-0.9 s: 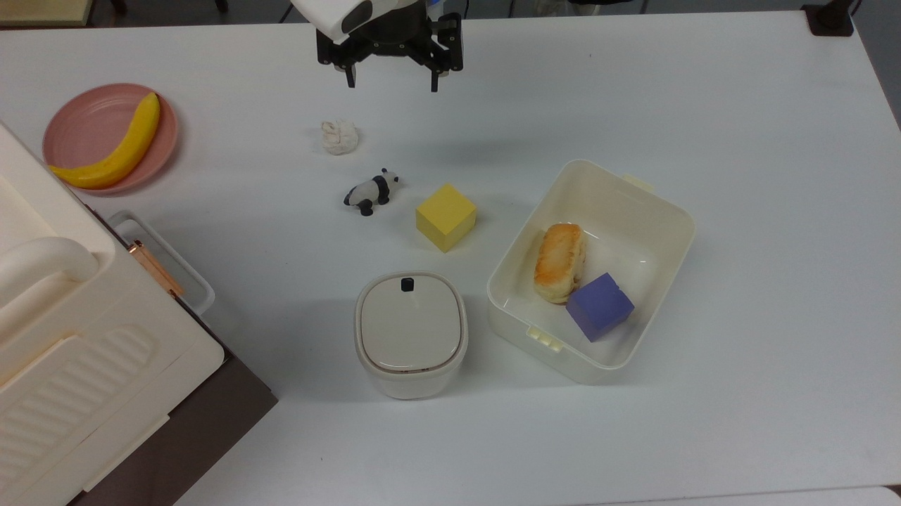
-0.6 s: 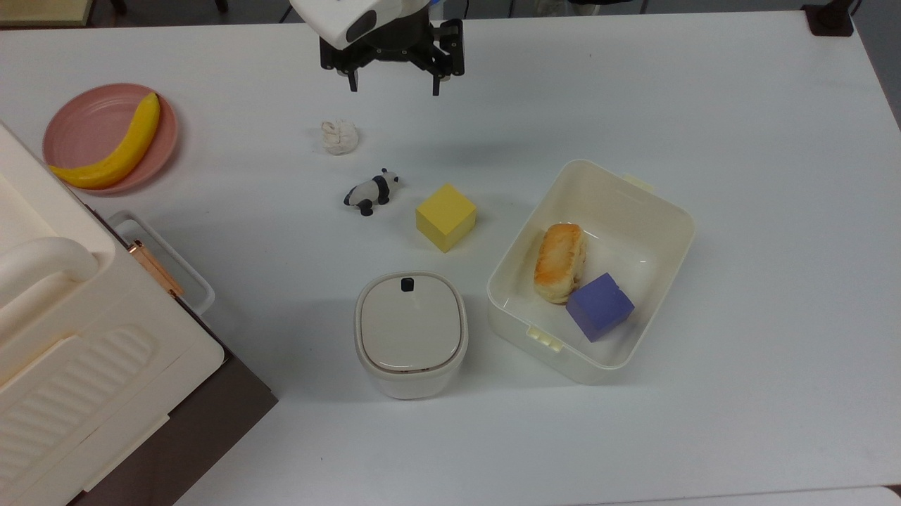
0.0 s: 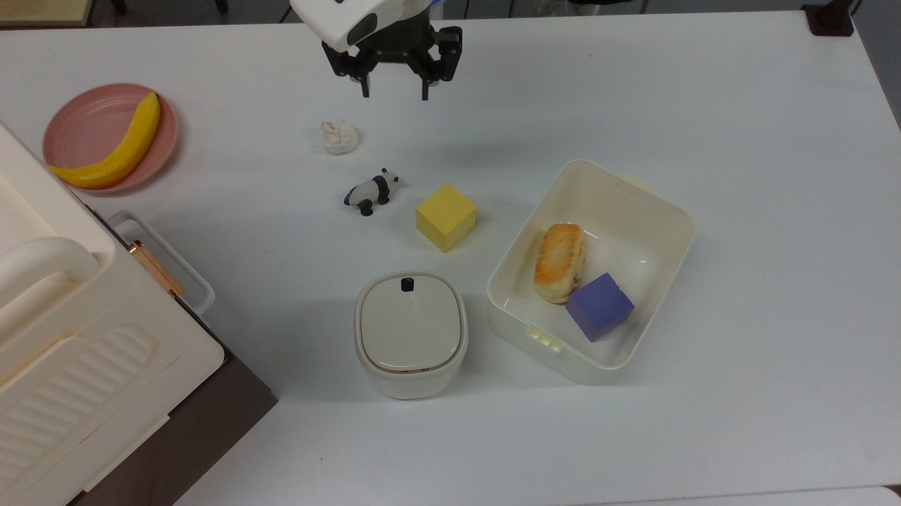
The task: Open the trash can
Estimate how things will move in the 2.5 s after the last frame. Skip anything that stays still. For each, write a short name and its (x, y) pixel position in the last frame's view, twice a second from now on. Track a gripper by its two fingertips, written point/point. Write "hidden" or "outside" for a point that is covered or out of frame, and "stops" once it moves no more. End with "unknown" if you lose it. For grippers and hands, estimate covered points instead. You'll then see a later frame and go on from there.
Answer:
gripper: (369, 93)/(423, 96) (397, 116)/(399, 116) (401, 199)/(401, 199) (405, 272)/(405, 272) (413, 293)/(414, 293) (397, 235)/(398, 235)

